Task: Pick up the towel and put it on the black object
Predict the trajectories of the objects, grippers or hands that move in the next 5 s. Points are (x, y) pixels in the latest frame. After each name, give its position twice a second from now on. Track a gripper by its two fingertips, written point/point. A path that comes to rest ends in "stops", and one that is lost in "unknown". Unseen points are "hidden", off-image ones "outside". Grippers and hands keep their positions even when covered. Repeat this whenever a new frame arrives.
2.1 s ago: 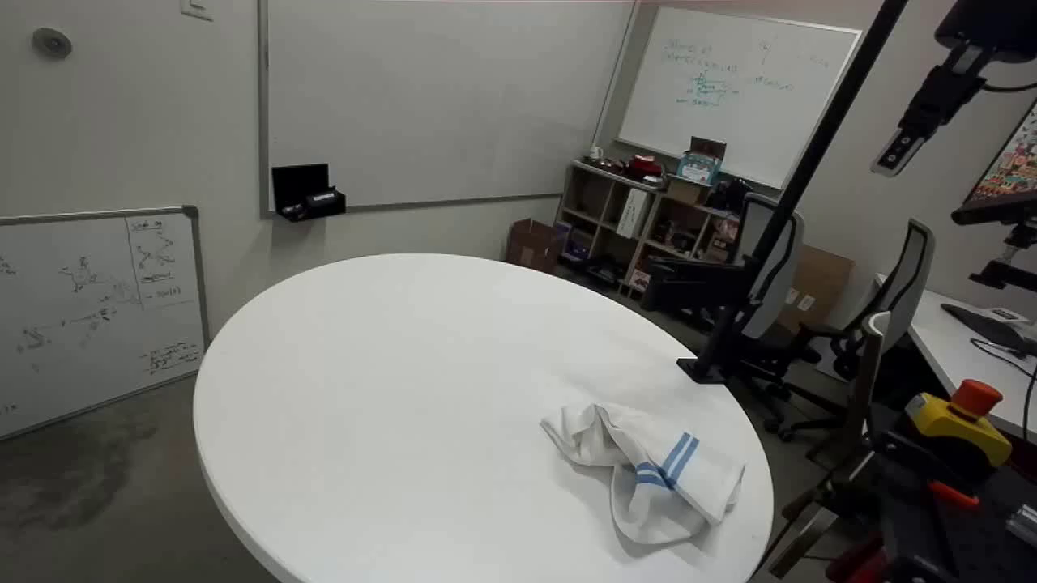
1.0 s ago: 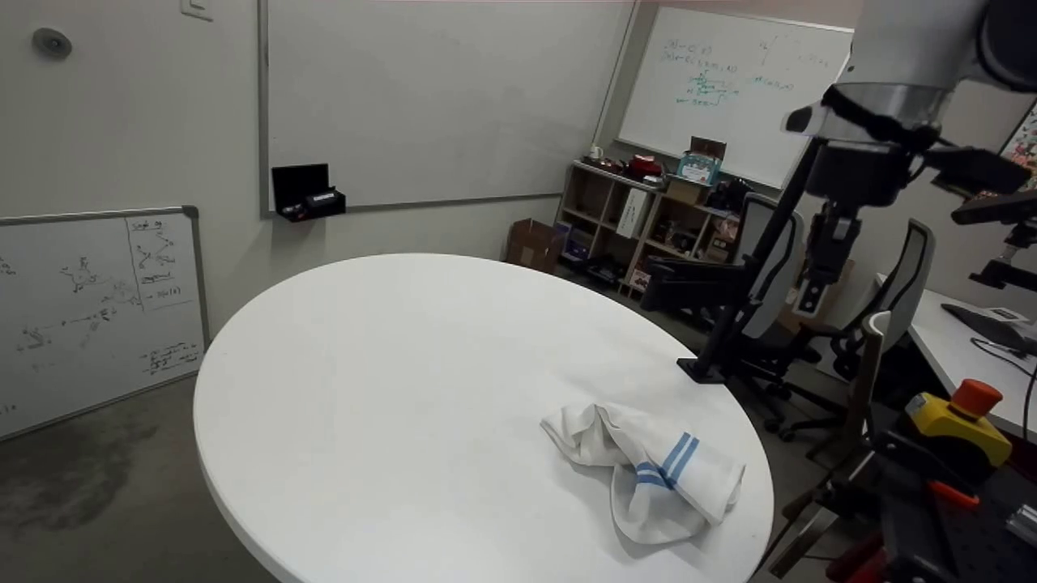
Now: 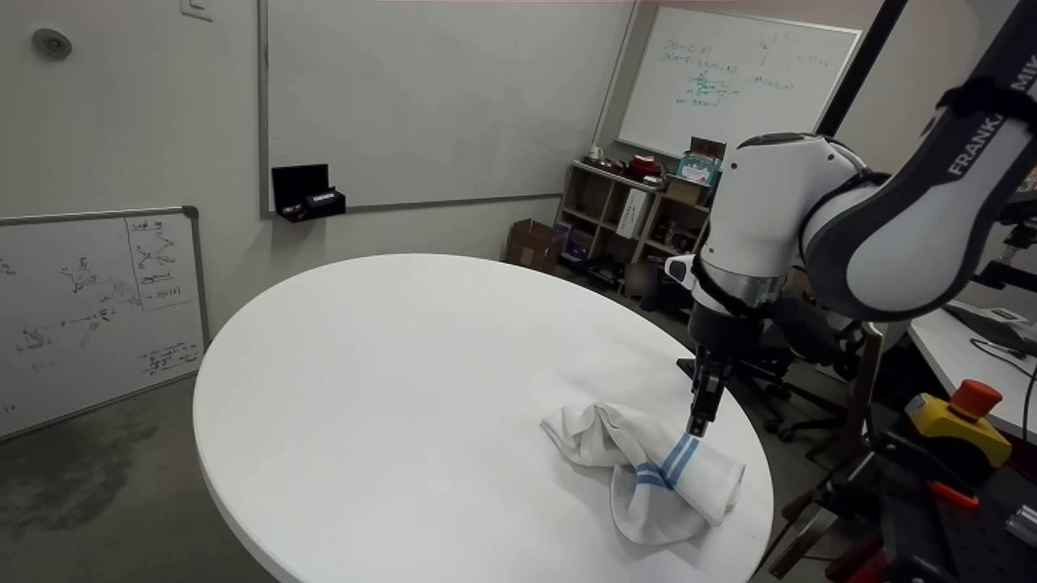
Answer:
white towel with blue stripes: (650, 468) (650, 468) (650, 468) (650, 471) (650, 471) (649, 470) (645, 463) (648, 452) (653, 434) (650, 419) (653, 396)
gripper: (697, 396)/(693, 433) (673, 426)/(668, 467) (658, 436)/(650, 478) (648, 441)/(639, 482) (643, 458)/(640, 473) (642, 464)/(642, 465) (645, 436)/(645, 437) (664, 388)/(664, 388) (682, 344)/(682, 344) (685, 306)/(684, 307) (694, 288)/(693, 288)

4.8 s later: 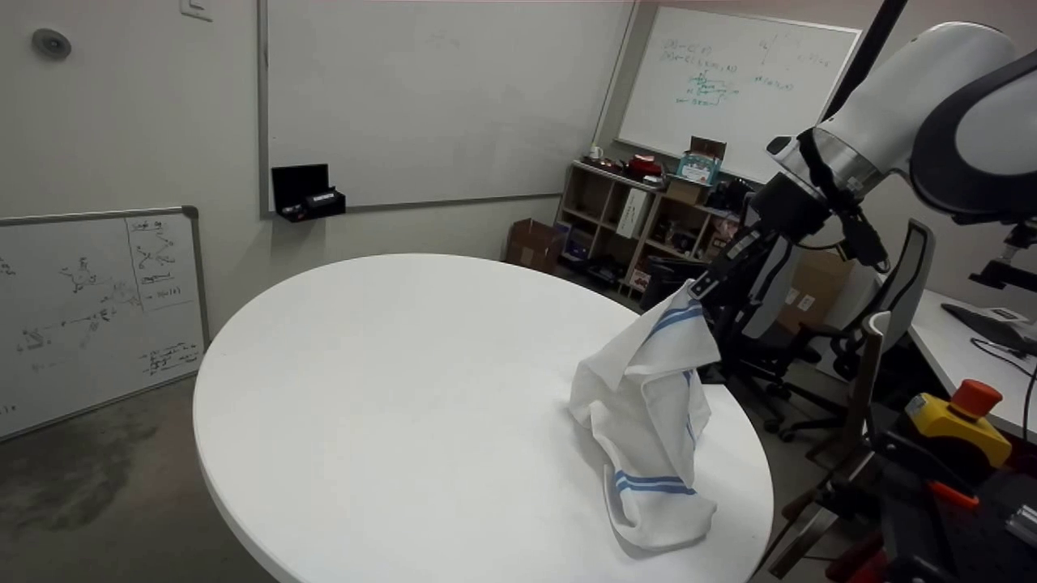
white towel with blue stripes: (648, 410) (659, 374) (670, 339) (679, 306) (682, 284) (684, 262) (669, 284) (648, 326) stops
gripper: (691, 295)/(690, 296) (702, 279)/(702, 279) (711, 208)/(710, 208) (758, 111)/(758, 110) (786, 56)/(786, 56) (753, 91)/(752, 91) (742, 108)/(731, 106) (750, 128)/(711, 128) (724, 171)/(682, 170) (720, 181)/(682, 179) (721, 180)/(683, 179)

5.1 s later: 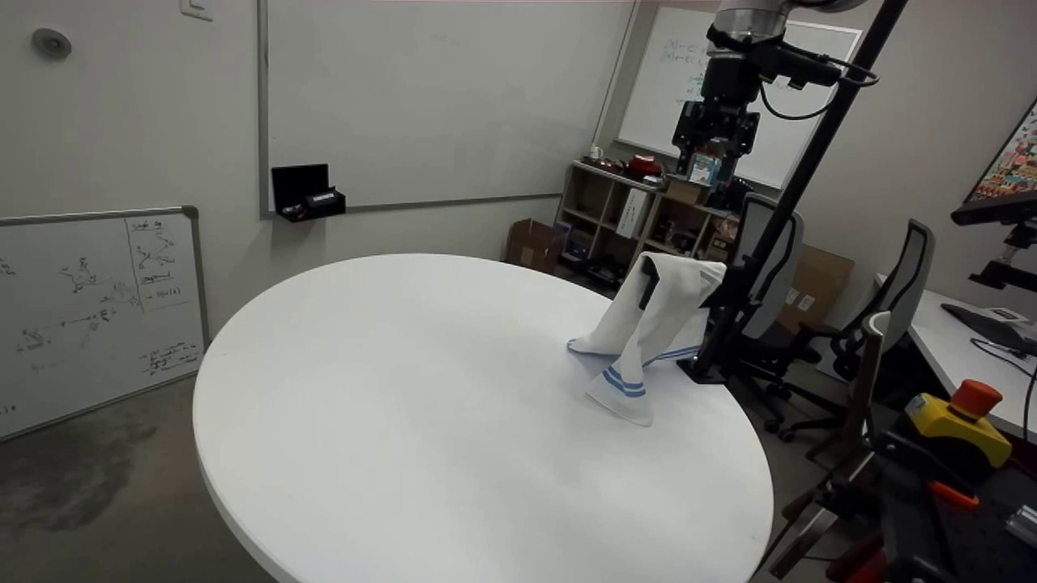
white towel with blue stripes: (646, 327) (646, 327) (646, 327) (646, 327) (646, 327) (646, 327) (645, 325) (637, 310) (624, 298) (605, 292) (612, 283)
gripper: (722, 182)/(684, 181) (719, 201)/(687, 205) (705, 227)/(677, 235) (696, 244)/(673, 254) (683, 262)/(672, 268) (674, 265)/(674, 265) (673, 258)/(672, 258) (673, 225)/(673, 225) (674, 193)/(674, 194) (659, 183)/(659, 183) (670, 154)/(670, 154)

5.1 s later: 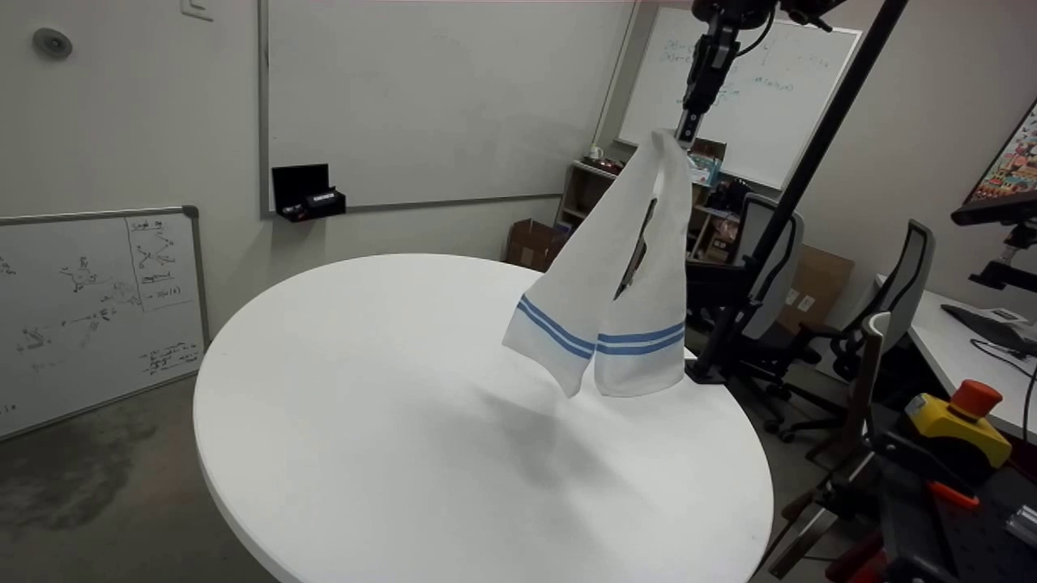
white towel with blue stripes: (616, 280) (645, 322) (647, 381) (628, 411) (609, 430) (602, 441) (599, 449) stops
gripper: (682, 147)/(682, 147) (731, 181)/(732, 182) (702, 256)/(703, 257) (653, 294)/(653, 295) (604, 317)/(604, 318) (611, 348)/(611, 350) (616, 354)/(613, 367) (633, 332)/(625, 366) (661, 335)/(652, 373) (667, 336)/(658, 373) (632, 328)/(619, 363)

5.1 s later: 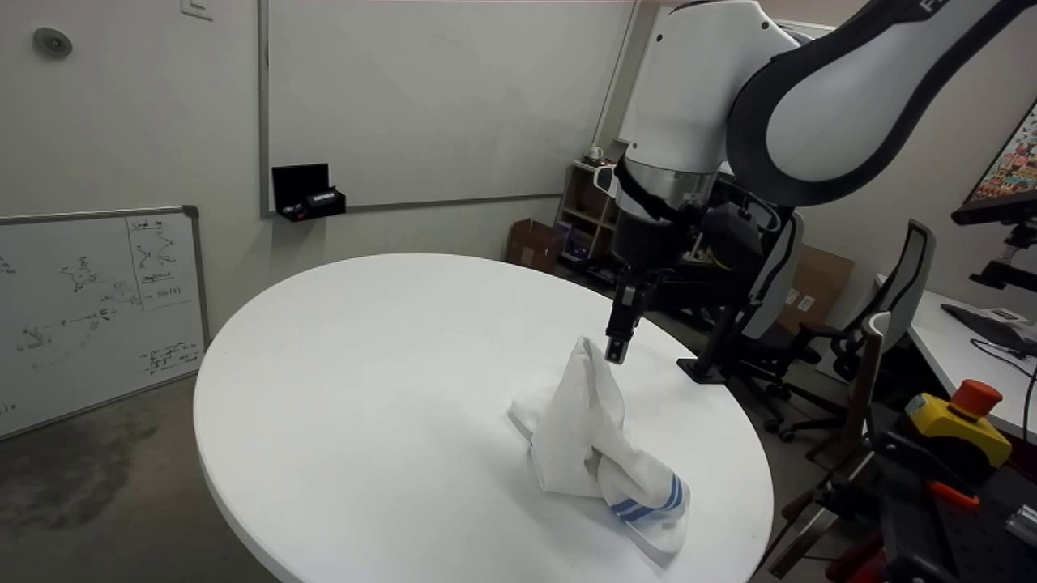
white towel with blue stripes: (598, 452) (598, 452) (598, 452) (598, 452) (598, 453) (598, 451) (587, 432) (566, 380) (543, 316) (538, 263) (562, 229)
gripper: (627, 326)/(612, 361) (627, 335)/(608, 368) (620, 348)/(592, 379) (615, 374)/(584, 407) (600, 390)/(583, 408) (587, 397)/(586, 398) (568, 359)/(567, 360) (569, 287)/(568, 288) (575, 221)/(574, 221) (577, 176)/(575, 176) (599, 149)/(597, 149)

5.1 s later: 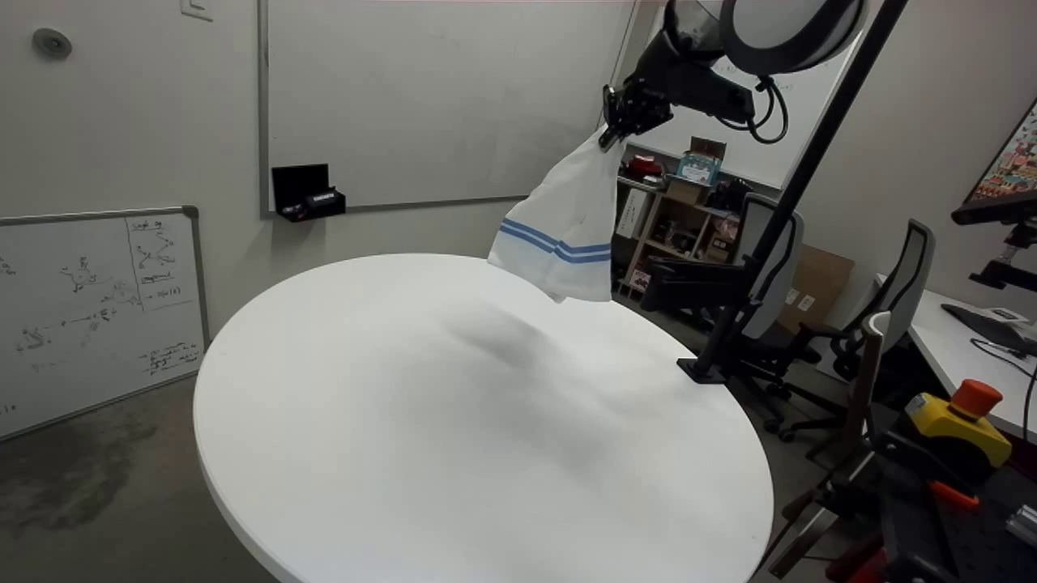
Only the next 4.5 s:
white towel with blue stripes: (565, 225) (594, 232) (623, 239) (639, 258) (644, 270) (656, 267) (672, 266) (687, 266) (682, 266) (680, 283)
gripper: (603, 148)/(601, 148) (650, 152)/(648, 152) (677, 163)/(675, 163) (685, 194)/(684, 195) (695, 234)/(694, 235) (715, 244)/(715, 245) (742, 268)/(741, 270) (755, 293)/(754, 308) (757, 281)/(757, 317) (757, 291)/(768, 335)

